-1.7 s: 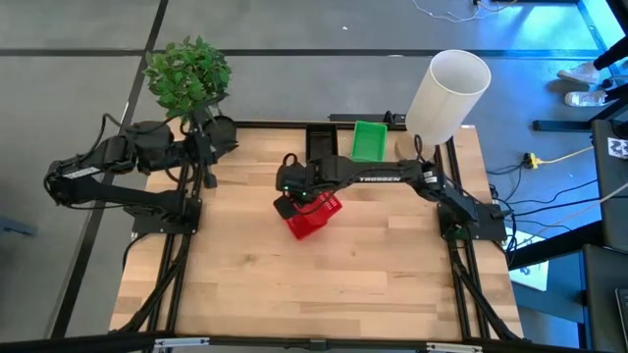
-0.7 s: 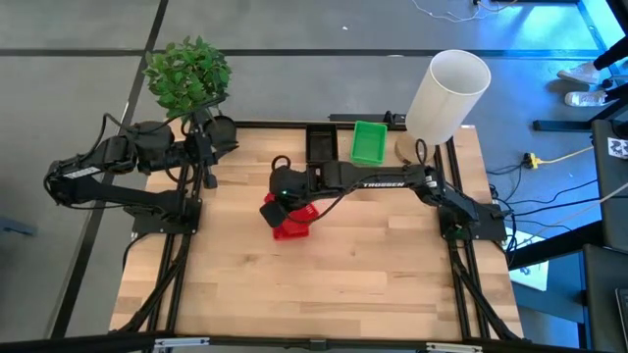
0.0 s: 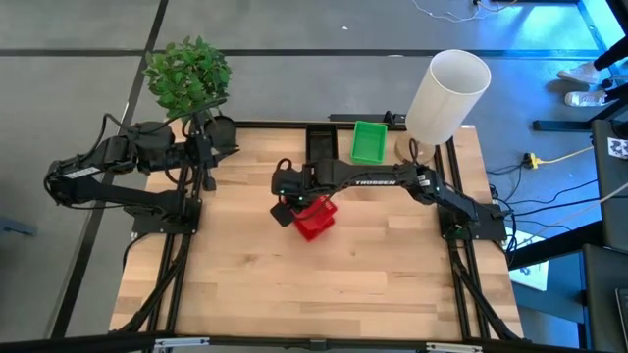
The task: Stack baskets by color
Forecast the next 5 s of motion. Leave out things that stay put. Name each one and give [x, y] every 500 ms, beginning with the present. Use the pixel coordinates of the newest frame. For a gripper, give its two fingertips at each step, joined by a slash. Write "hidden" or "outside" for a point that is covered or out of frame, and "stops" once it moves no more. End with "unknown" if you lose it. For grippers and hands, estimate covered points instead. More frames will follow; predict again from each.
red plastic basket: [308, 206] [320, 208] [323, 209] [321, 210] [321, 210] [321, 210] [321, 210] [321, 210] [320, 210] [306, 197] [294, 184]
red plastic basket: [309, 217] [317, 213] [321, 211] [321, 211] [321, 211] [321, 211] [321, 211] [321, 211] [320, 211] [306, 199] [294, 186]
robot's right gripper: [290, 207]/[290, 207] [307, 207]/[307, 206] [307, 208]/[308, 206] [306, 210]/[309, 206] [307, 207]/[307, 207] [307, 210]/[308, 208] [326, 206]/[326, 206] [339, 233]/[339, 233] [352, 239]/[352, 239] [325, 229]/[325, 229] [306, 207]/[306, 207]

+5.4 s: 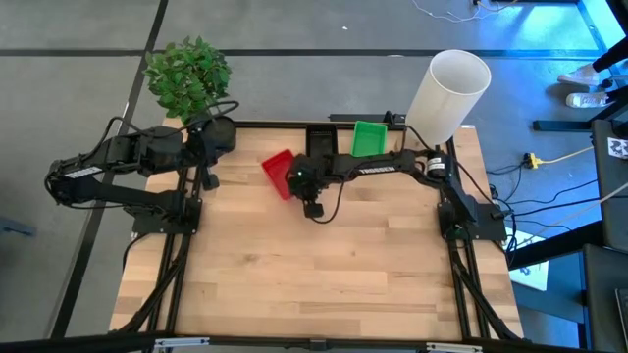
red plastic basket: [286, 174] [277, 158] stops
red plastic basket: [286, 176] [277, 159] stops
robot's left gripper: [233, 147]/[233, 147] [232, 144]/[232, 144] [228, 148]/[228, 148] [206, 156]/[206, 156] [186, 154]/[186, 154] [189, 156]/[189, 156] [196, 159]/[196, 159] [204, 159]/[204, 159] [237, 174]/[237, 174] [249, 183]/[249, 183] [249, 184]/[249, 184]
robot's right gripper: [297, 198]/[297, 198] [285, 177]/[285, 177] [280, 172]/[280, 172] [308, 169]/[308, 169] [370, 159]/[370, 159] [406, 163]/[406, 163] [440, 168]/[440, 168] [432, 171]/[432, 171] [403, 189]/[403, 189] [395, 197]/[395, 197] [393, 201]/[393, 200]

